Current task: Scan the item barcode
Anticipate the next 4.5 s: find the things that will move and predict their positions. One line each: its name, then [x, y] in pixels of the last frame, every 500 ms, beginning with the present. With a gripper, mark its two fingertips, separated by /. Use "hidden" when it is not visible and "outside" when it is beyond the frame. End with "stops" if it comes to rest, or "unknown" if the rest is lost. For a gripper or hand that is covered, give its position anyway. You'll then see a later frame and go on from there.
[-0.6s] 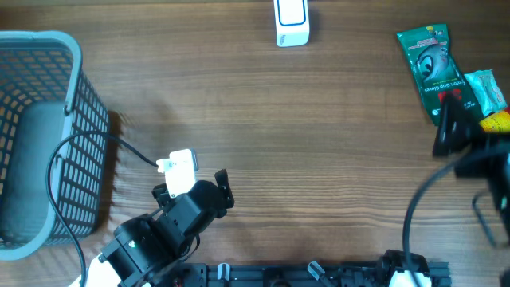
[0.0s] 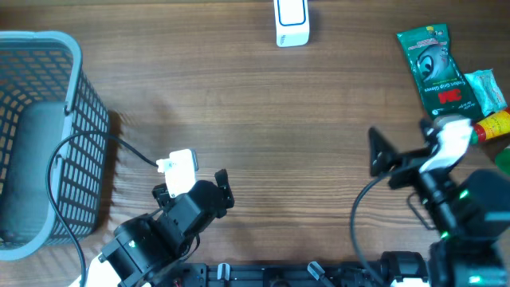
robot's left gripper: [182, 180]/[224, 173] [182, 180]/[224, 173] [182, 180]/[224, 173] [182, 180]/[224, 173] [152, 141]/[192, 142] [147, 145]/[185, 147] [152, 153]/[190, 153] [152, 153]/[190, 153] [147, 153]/[186, 152] [145, 153]/[184, 152]
robot's right gripper: [373, 130]/[419, 122] [372, 144]/[407, 147] [374, 144]/[410, 148] [374, 144]/[410, 148] [374, 144]/[411, 148] [375, 144]/[411, 148] [374, 144]/[411, 148] [378, 144]/[417, 148] stops

